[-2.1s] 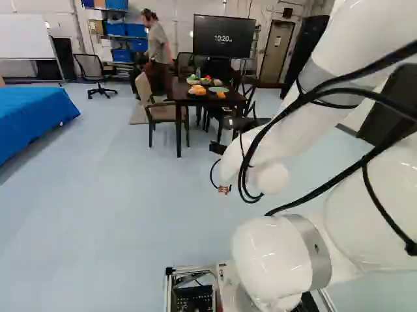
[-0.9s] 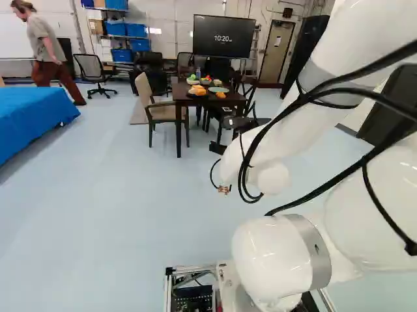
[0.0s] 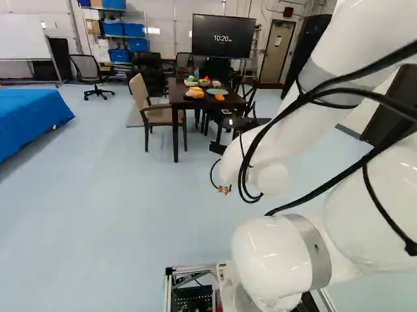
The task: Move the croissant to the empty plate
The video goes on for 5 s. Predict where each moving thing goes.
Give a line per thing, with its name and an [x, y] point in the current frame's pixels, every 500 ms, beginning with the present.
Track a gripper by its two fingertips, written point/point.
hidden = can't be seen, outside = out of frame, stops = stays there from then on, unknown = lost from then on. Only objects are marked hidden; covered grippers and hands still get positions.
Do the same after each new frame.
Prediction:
croissant: [220, 97] [217, 100] [215, 103] [212, 107] [211, 113] [211, 119] [211, 126] [214, 134] [217, 142] [220, 149] [221, 151]

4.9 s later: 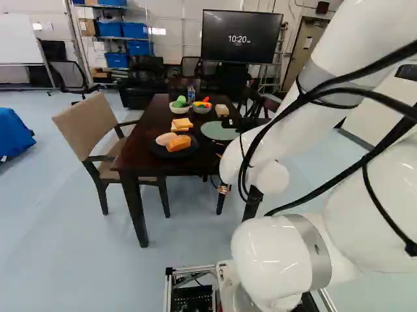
robot's right gripper: [217, 144]/[245, 143] [217, 142]/[245, 142] [215, 140]/[243, 139] [213, 141]/[240, 140] [212, 141]/[239, 140] [211, 142]/[238, 141] [210, 143]/[237, 142] [210, 144]/[238, 142] [210, 145]/[237, 144] [210, 147]/[237, 145] [210, 149]/[237, 147]

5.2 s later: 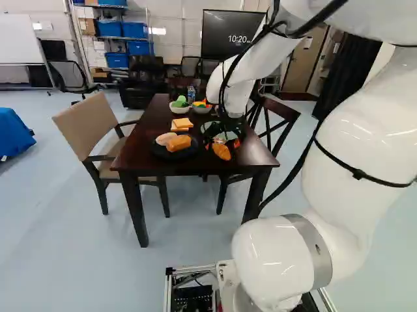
robot's right gripper: [211, 149]/[237, 148] [211, 150]/[237, 148] [209, 148]/[235, 146] [210, 151]/[235, 146] [211, 152]/[234, 144] [210, 154]/[233, 146] [209, 156]/[232, 149] [211, 157]/[231, 150] [212, 156]/[227, 151] stops

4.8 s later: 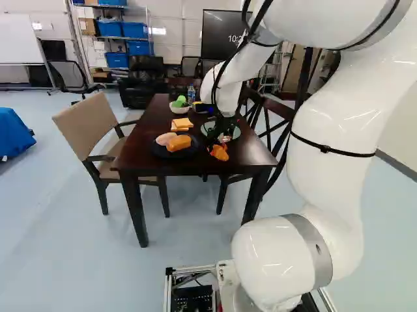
croissant: [220, 153] [220, 149] [220, 140] [220, 131] [220, 126] [223, 124] [225, 122] [224, 125] [222, 128] [221, 131] [221, 131]
robot's right gripper: [214, 156]/[226, 152] [214, 151]/[226, 147] [213, 142]/[225, 138] [214, 133]/[226, 129] [215, 128]/[226, 126] [216, 124]/[228, 122] [220, 124]/[231, 122] [219, 127]/[229, 125] [218, 130]/[228, 128] [215, 129]/[232, 125] [214, 126]/[234, 122]

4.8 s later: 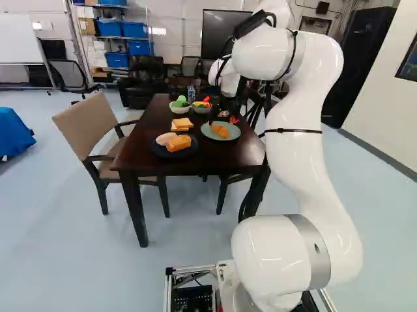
robot's right gripper: [214, 128]/[233, 124] [214, 123]/[234, 119] [215, 118]/[235, 114] [215, 114]/[236, 110] [215, 114]/[236, 110] [215, 115]/[236, 111] [214, 117]/[236, 113] [214, 120]/[236, 116] [213, 125]/[237, 122] [214, 130]/[239, 128] [215, 136]/[241, 134]

